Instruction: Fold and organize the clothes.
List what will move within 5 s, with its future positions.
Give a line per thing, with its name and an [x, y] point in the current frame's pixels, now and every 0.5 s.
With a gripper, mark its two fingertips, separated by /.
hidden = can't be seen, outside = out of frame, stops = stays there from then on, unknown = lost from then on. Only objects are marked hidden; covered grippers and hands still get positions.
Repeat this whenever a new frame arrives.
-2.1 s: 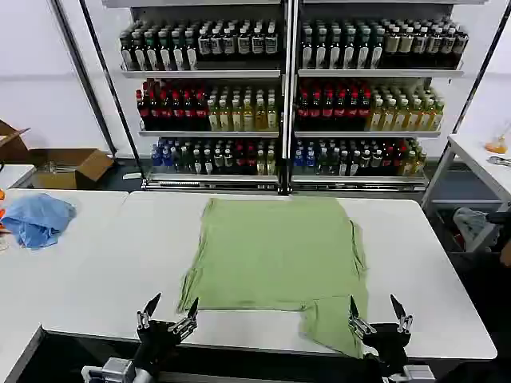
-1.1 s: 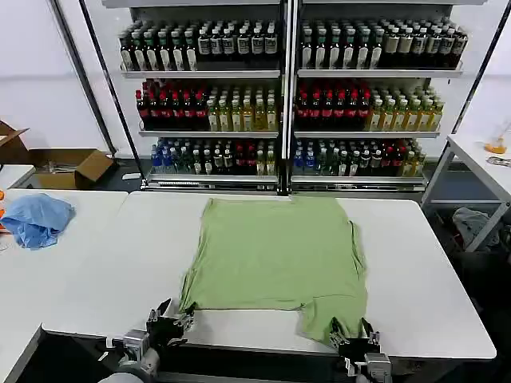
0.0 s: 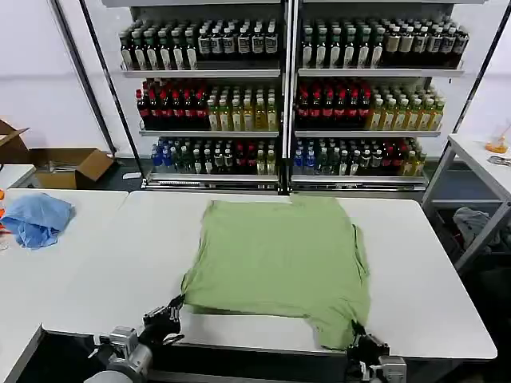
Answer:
green shirt: [282, 262] [283, 253] [284, 242] [284, 241] [283, 241] [283, 241] [283, 242] [284, 255] [285, 267] [287, 280] [287, 282]
robot's left gripper: [185, 290]/[186, 291] [189, 279]/[189, 279] [197, 262]/[197, 262] [188, 253]/[213, 257] [183, 259]/[208, 263] [198, 268]/[199, 269] [199, 268]/[200, 268] [196, 275]/[197, 275] [181, 300]/[208, 305] [159, 292]/[188, 298] [165, 249]/[191, 251]
robot's right gripper: [354, 313]/[354, 313] [358, 285]/[358, 285] [357, 260]/[357, 260] [337, 261]/[363, 254] [342, 261]/[370, 256] [362, 276]/[362, 276] [358, 277]/[358, 277] [364, 283]/[364, 283] [362, 319]/[385, 317] [368, 304]/[402, 300] [356, 245]/[385, 244]

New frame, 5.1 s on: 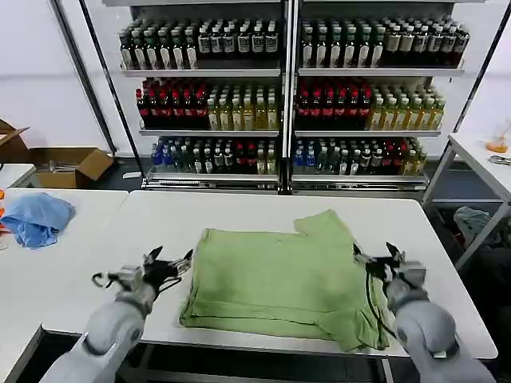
green shirt: [287, 282] [287, 282] [287, 282] [287, 282] [286, 282] [286, 289] [287, 297] stops
robot's left gripper: [171, 241]/[197, 244] [197, 223]/[220, 226] [211, 228]/[212, 228] [213, 231]/[214, 231] [208, 225]/[208, 225] [210, 231]/[211, 231] [211, 256]/[213, 256] [195, 259]/[218, 265] [189, 273]/[215, 277] [198, 281]/[199, 281] [203, 286]/[204, 286]
robot's right gripper: [353, 238]/[380, 236] [338, 219]/[361, 219] [334, 223]/[334, 223] [330, 228]/[330, 228] [334, 224]/[334, 224] [346, 223]/[346, 223] [353, 247]/[353, 247] [343, 263]/[369, 263] [350, 276]/[378, 275] [353, 281]/[382, 281] [356, 280]/[386, 279]

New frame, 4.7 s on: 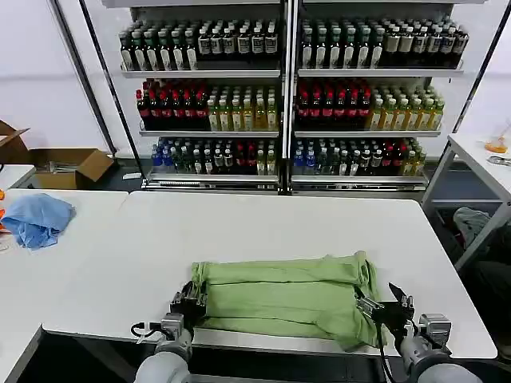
green shirt: [287, 298] [280, 297] [233, 291] [215, 282] [238, 286] [240, 286] [242, 287] [242, 287] [242, 287] [241, 287] [204, 277]
robot's left gripper: [200, 284]/[201, 284] [200, 283]/[200, 283] [140, 262]/[140, 262] [155, 230]/[155, 229] [246, 245]/[253, 241] [261, 257]/[280, 251] [209, 254]/[232, 251] [193, 271]/[217, 271] [213, 272]/[214, 272] [215, 269]/[216, 269] [170, 250]/[170, 249]
robot's right gripper: [354, 281]/[384, 280] [358, 278]/[388, 277] [362, 272]/[392, 270] [360, 270]/[390, 268] [360, 270]/[390, 268] [359, 268]/[389, 266] [356, 267]/[386, 265] [360, 266]/[389, 264] stops

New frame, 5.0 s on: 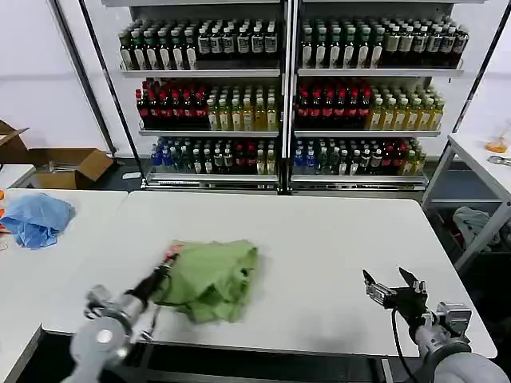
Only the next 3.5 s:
green shirt: [208, 278] [156, 256] [173, 250] [236, 254] [275, 256] [276, 257] [275, 257] [282, 250]
robot's left gripper: [177, 252]/[177, 252] [126, 206]/[127, 205] [232, 244]/[233, 244] [289, 237]/[312, 246] [277, 227]/[302, 233] [201, 235]/[226, 234] [174, 244]/[200, 241] [167, 247]/[194, 243]
robot's right gripper: [363, 266]/[394, 265] [361, 261]/[391, 259] [367, 262]/[398, 261] [366, 260]/[397, 259] [349, 249]/[377, 250] [312, 239]/[335, 245] [309, 243]/[309, 243] [298, 227]/[319, 232]

